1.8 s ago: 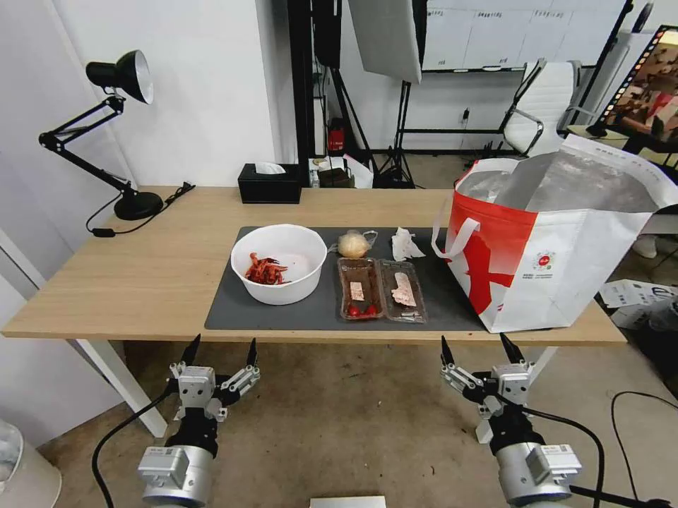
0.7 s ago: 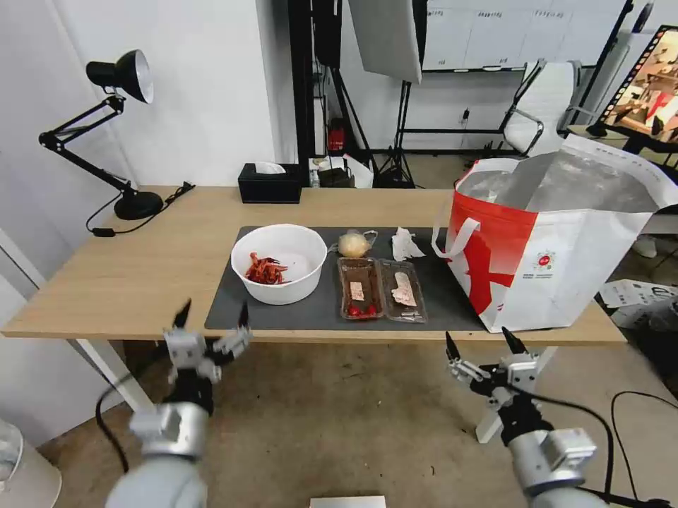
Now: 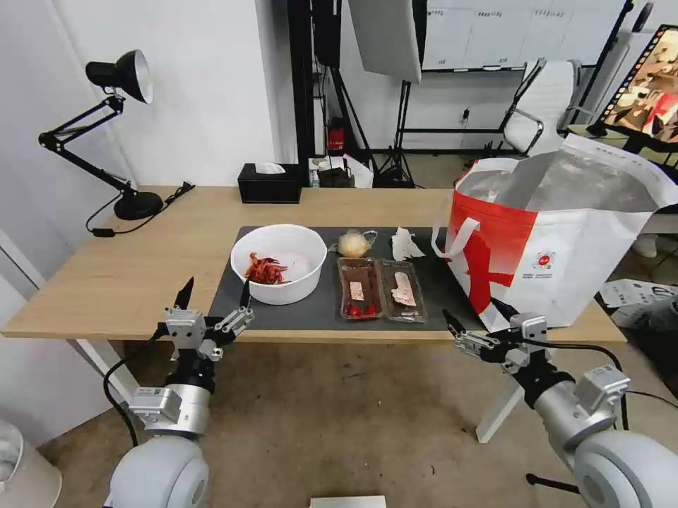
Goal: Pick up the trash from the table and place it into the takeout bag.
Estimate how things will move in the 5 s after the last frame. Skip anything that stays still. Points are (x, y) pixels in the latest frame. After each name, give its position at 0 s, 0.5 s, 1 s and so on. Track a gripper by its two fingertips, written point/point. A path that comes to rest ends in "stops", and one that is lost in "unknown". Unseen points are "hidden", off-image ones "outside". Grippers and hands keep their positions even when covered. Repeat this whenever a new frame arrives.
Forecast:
clear plastic clamshell food box: (381, 290) (381, 290) (381, 290) (381, 290) (381, 290) (380, 291) (381, 290) (383, 290) (383, 289) (373, 283) (363, 283)
robot's left gripper: (190, 281)/(248, 282) (191, 286)/(248, 287) (185, 292)/(243, 293) (179, 296)/(236, 296) (175, 295)/(234, 294) (172, 294)/(231, 294) (174, 295)/(232, 296) (175, 296)/(233, 297) (174, 296)/(232, 297) (173, 299)/(231, 299) (170, 299)/(228, 299)
robot's right gripper: (494, 301)/(446, 312) (452, 313)/(417, 303) (388, 328)/(368, 298) (383, 325)/(365, 293) (390, 324)/(373, 291) (381, 325)/(365, 291) (382, 328)/(365, 294) (387, 328)/(371, 293) (398, 325)/(383, 289) (410, 295)/(392, 265) (364, 288)/(342, 261)

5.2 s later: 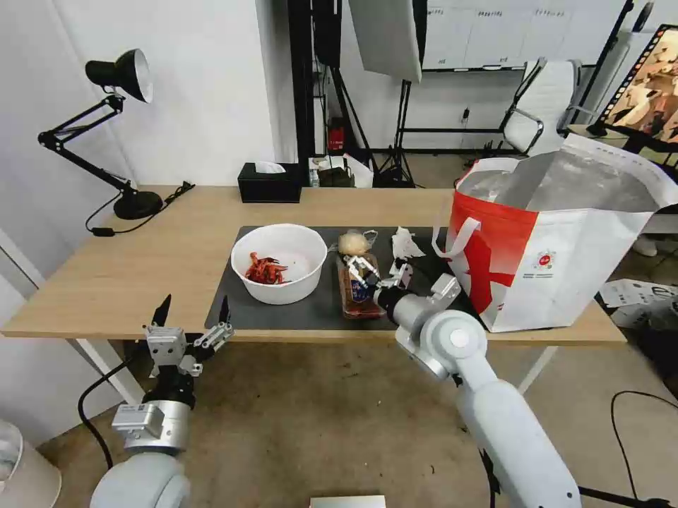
clear plastic clamshell food box: (361, 285) (361, 286) (361, 286) (361, 286) (361, 286) (361, 286) (361, 286) (361, 286) (362, 284) (362, 283) (345, 236)
robot's left gripper: (169, 299)/(227, 298) (170, 292)/(228, 291) (230, 301)/(276, 296) (285, 310)/(318, 297) (309, 299)/(340, 284) (322, 302)/(353, 287) (333, 302)/(364, 288) (339, 301)/(367, 288) (344, 293)/(354, 288) (351, 290)/(351, 290) (333, 242)/(333, 242)
robot's right gripper: (360, 288)/(339, 260) (382, 228)/(354, 227) (355, 249)/(348, 255) (345, 256)/(345, 256) (354, 253)/(354, 253) (357, 255)/(357, 255) (361, 258)/(360, 259) (361, 260)/(361, 260) (360, 265)/(360, 265) (362, 262)/(362, 262) (402, 206)/(392, 205)

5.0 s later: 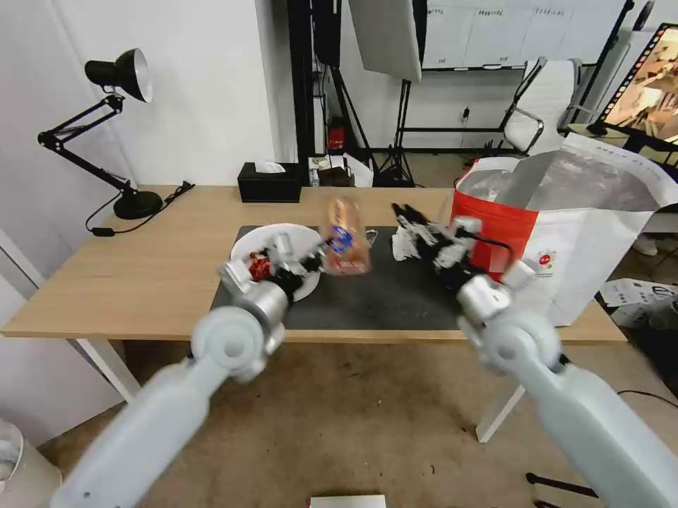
clear plastic clamshell food box: (345, 236) (358, 119) (519, 132) (521, 170) hidden hidden hidden hidden hidden hidden hidden
robot's left gripper: (333, 242)/(333, 242) (351, 126)/(351, 126) (491, 146)/(491, 146) (500, 166)/(500, 166) (497, 151)/(516, 174) (401, 170)/(442, 204) (270, 245)/(316, 269) (233, 314)/(282, 327) (238, 332)/(287, 345) (238, 332)/(286, 345) (231, 327)/(280, 339)
robot's right gripper: (402, 206)/(392, 205) (458, 275)/(419, 286) (468, 316)/(420, 327) (472, 319)/(423, 330) (470, 320)/(422, 331) (498, 314)/(445, 321) (514, 315)/(458, 320) (521, 344)/(464, 346) (512, 356)/(458, 360) (509, 355)/(455, 359) (454, 301)/(409, 314)

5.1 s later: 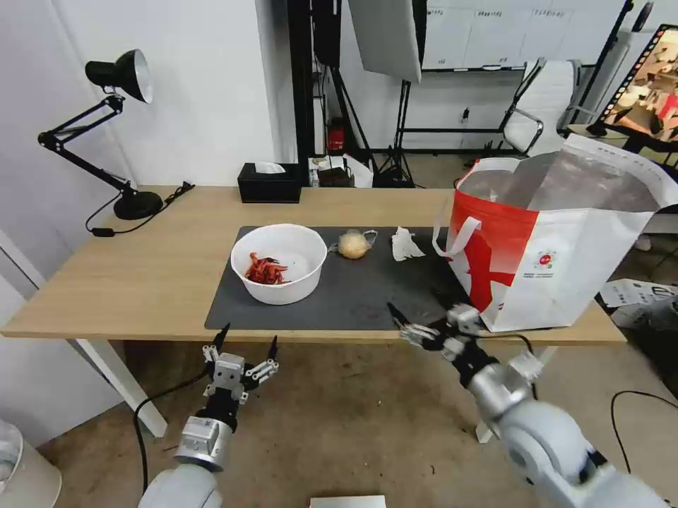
crumpled white tissue: (406, 245) (406, 245) (406, 245) (406, 245) (406, 245) (405, 244) (403, 239) (403, 238) (435, 208) (475, 150) (532, 156)
robot's left gripper: (227, 326)/(277, 338) (220, 326)/(269, 336) (218, 330)/(267, 340) (216, 331)/(265, 341) (214, 331)/(264, 341) (217, 330)/(266, 340) (218, 329)/(267, 339) (223, 329)/(272, 340) stops
robot's right gripper: (433, 291)/(392, 306) (403, 247)/(362, 253) (422, 225)/(382, 220) (429, 241)/(392, 236) (426, 247)/(390, 244) (426, 253)/(393, 249) (416, 253)/(402, 251) (412, 252)/(412, 252) (442, 208)/(441, 208) (493, 143)/(493, 143) (590, 146)/(590, 146)

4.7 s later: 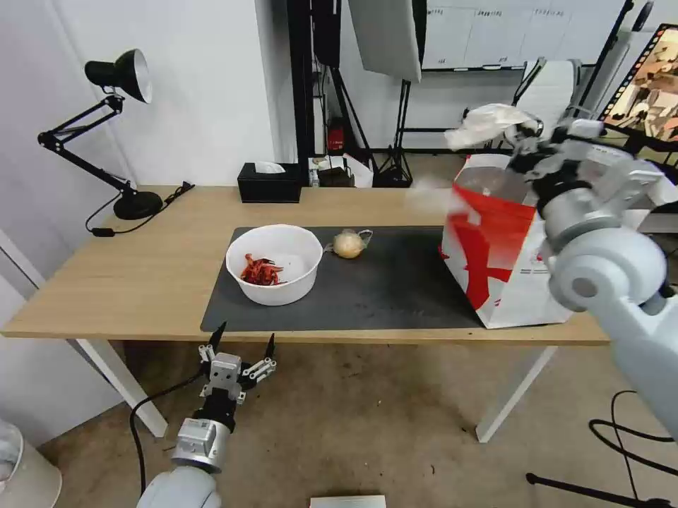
crumpled white tissue: (487, 125) (561, 177) hidden hidden hidden hidden hidden hidden hidden hidden hidden
robot's left gripper: (223, 325)/(274, 335) (227, 325)/(277, 336) (225, 322)/(276, 333) (218, 317)/(271, 328) (201, 315)/(257, 324) (209, 326)/(264, 336) (210, 329)/(264, 339) (211, 327)/(264, 338) (200, 336)/(254, 344) (191, 337)/(246, 345) (191, 337)/(247, 345)
robot's right gripper: (530, 123)/(530, 123) (592, 165)/(591, 165) (606, 175)/(568, 172) (564, 147)/(507, 142) (488, 253)/(436, 265) (483, 328)/(435, 334) (476, 332)/(430, 337) (428, 258)/(390, 268) (375, 220)/(340, 226) (369, 235)/(335, 244) (365, 239)/(341, 244)

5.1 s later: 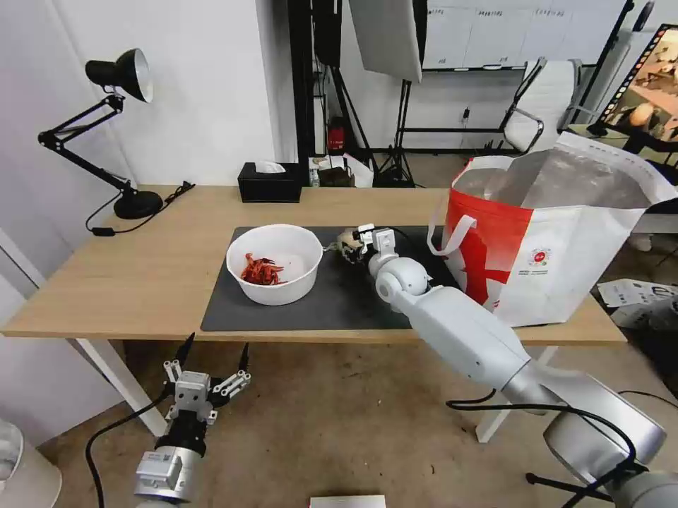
round bun in clear plastic wrap: (347, 243) (409, 198) (471, 152) (531, 151) (520, 178) hidden hidden hidden hidden hidden hidden
robot's left gripper: (191, 336)/(247, 345) (191, 336)/(248, 345) (189, 333)/(247, 342) (207, 337)/(264, 348) (213, 337)/(269, 350) (213, 335)/(269, 349) (213, 334)/(270, 348) (188, 334)/(249, 344) (195, 340)/(254, 348) (203, 345)/(260, 353) (201, 337)/(257, 344)
robot's right gripper: (363, 239)/(343, 244) (358, 239)/(356, 240) (403, 164)/(402, 164) (545, 150)/(544, 150) (532, 172)/(529, 172) (539, 178)/(506, 178) (556, 179)/(500, 178) (474, 179)/(424, 189) (456, 309)/(410, 319) (460, 352)/(414, 357) (460, 353)/(414, 357)

